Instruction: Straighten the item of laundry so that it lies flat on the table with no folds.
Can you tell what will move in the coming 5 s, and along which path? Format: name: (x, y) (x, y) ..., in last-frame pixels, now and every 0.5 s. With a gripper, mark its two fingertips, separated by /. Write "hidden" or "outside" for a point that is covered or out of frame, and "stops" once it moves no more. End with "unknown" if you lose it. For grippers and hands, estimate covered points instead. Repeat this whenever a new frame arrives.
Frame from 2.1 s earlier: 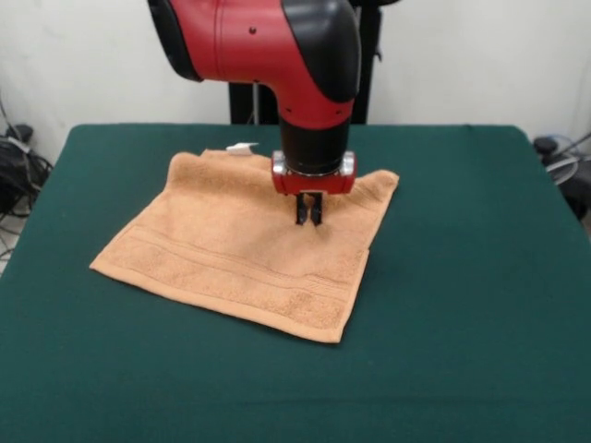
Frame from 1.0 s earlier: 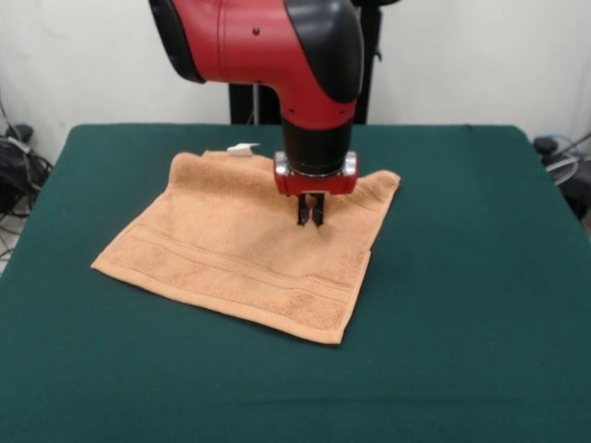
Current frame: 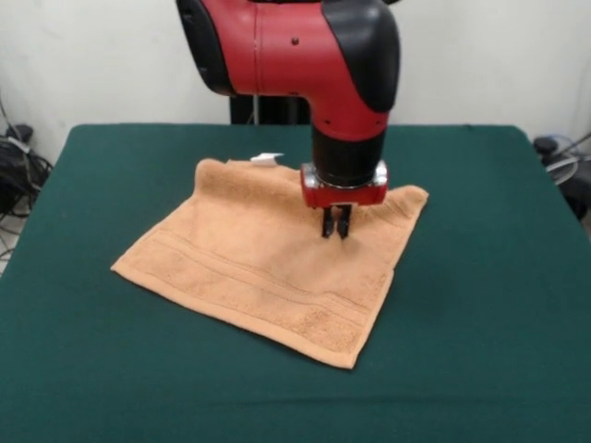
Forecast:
orange towel: (280, 253) (296, 266) (314, 280) (328, 294) stops
gripper: (337, 236)/(337, 236) (353, 247)/(353, 247) (372, 260)/(372, 260) (387, 274)/(387, 274) (409, 279)/(377, 285) (411, 272)/(378, 277) (408, 219)/(374, 224) (382, 183)/(349, 187) (368, 170)/(336, 174) (360, 173)/(329, 177) (363, 181)/(332, 185)

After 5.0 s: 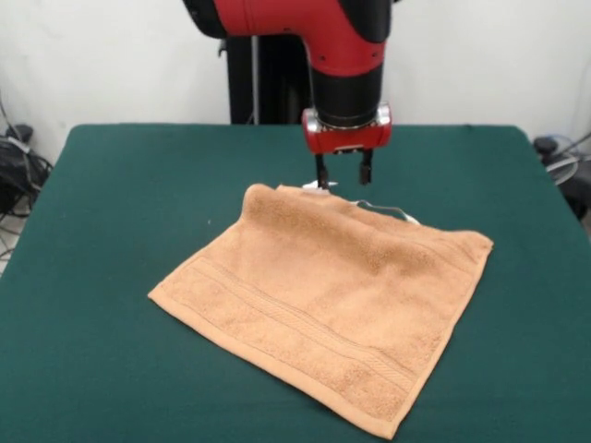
orange towel: (330, 296) (330, 295) (330, 295) (331, 295) (331, 295) (332, 292) (334, 282) (334, 276) stops
gripper: (363, 182)/(332, 186) (367, 200)/(339, 206) (367, 201)/(339, 206) (346, 206)/(346, 206) (346, 206)/(346, 206) (354, 199)/(354, 199) (361, 184)/(361, 184) (371, 180)/(349, 182) (382, 175)/(355, 177) (383, 164)/(355, 166) (382, 153)/(354, 155)

